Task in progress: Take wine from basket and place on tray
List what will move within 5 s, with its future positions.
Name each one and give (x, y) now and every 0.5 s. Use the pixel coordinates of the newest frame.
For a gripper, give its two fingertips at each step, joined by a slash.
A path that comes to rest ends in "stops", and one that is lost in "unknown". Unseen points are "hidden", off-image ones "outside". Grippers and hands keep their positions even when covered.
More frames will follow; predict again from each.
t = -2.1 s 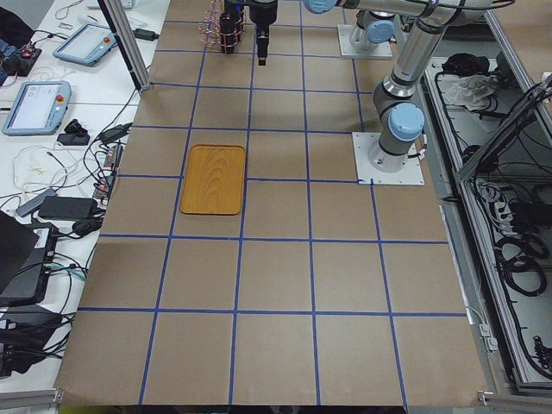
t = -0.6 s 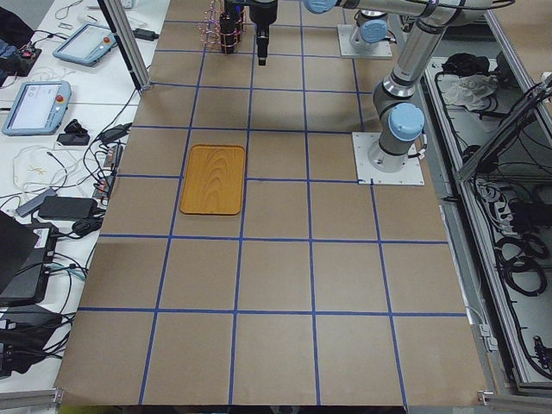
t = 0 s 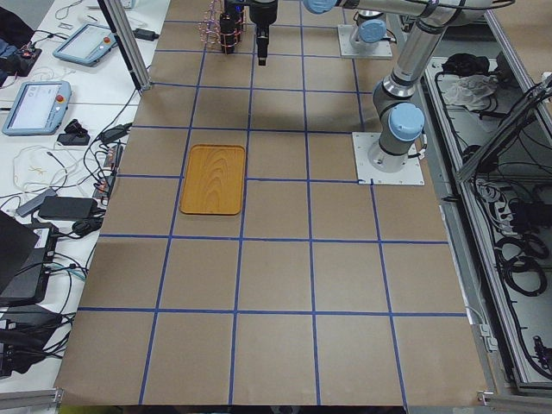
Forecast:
dark wine bottle: (229, 25) (229, 25) (229, 25) (229, 24) (230, 16) (230, 9) (236, 7) (255, 19) (264, 39) (264, 56) (263, 73)
robot's right gripper: outside outside outside outside outside outside outside outside (267, 25)/(268, 20) (263, 54)/(265, 50) (264, 61)/(266, 56)

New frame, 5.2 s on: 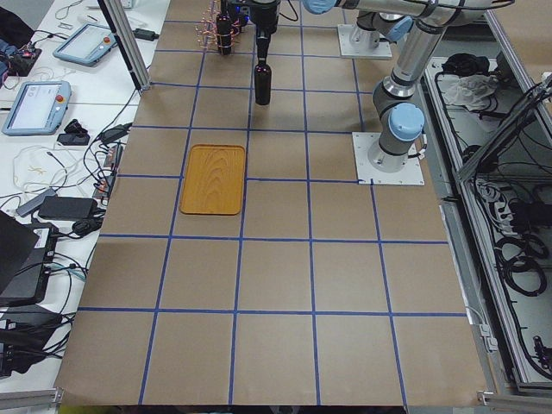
robot's right gripper: (264, 62)/(266, 57) (258, 50)/(261, 37) (252, 2)/outside outside outside outside outside stops

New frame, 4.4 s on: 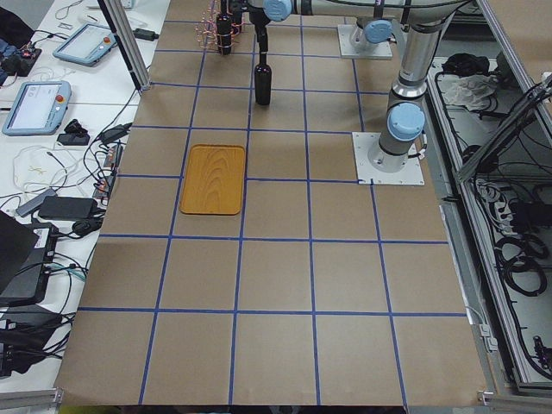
dark wine bottle: (263, 81) (263, 81) (261, 80) (257, 77) (247, 101) (235, 129) (225, 149) (220, 153) (214, 158) (210, 159) (210, 158)
robot's left gripper: (264, 58)/(261, 42) (265, 61)/(262, 46) (264, 62)/(263, 51) (260, 57)/(260, 52) (239, 65)/(240, 59) (225, 111)/(227, 104) (221, 132)/(223, 124) (213, 139)/(215, 132) (212, 141)/(214, 133) (208, 141)/(211, 131) (212, 132)/(218, 111)

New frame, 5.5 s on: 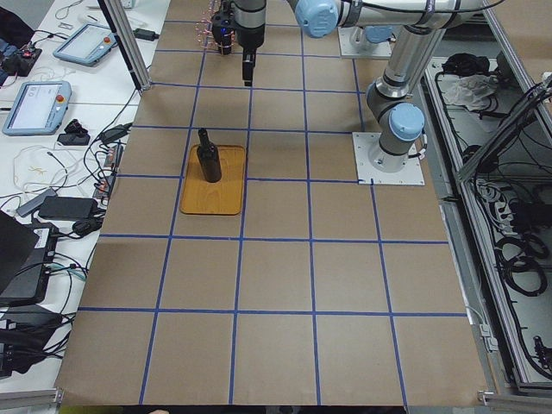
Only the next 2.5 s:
robot's left gripper: (248, 86)/(251, 65) (262, 64)/(261, 45) (260, 60)/(260, 43) stops

